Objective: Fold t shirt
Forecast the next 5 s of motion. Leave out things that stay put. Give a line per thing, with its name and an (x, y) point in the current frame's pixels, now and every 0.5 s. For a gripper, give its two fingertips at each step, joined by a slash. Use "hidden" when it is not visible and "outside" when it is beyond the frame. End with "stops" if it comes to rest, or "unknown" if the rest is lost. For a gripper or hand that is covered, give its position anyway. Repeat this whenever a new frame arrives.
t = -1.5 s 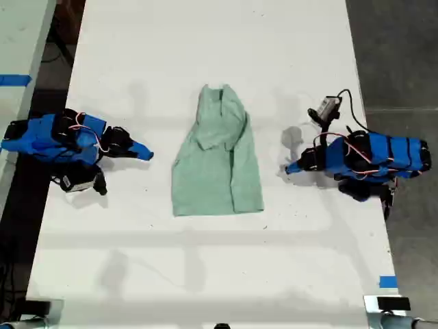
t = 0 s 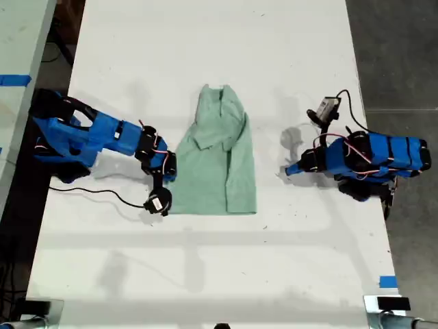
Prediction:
robot's left gripper: (176, 180)/(176, 180) (181, 169)/(181, 169) (221, 182)/(227, 183) (190, 148)/(191, 148) (155, 157)/(155, 157) stops

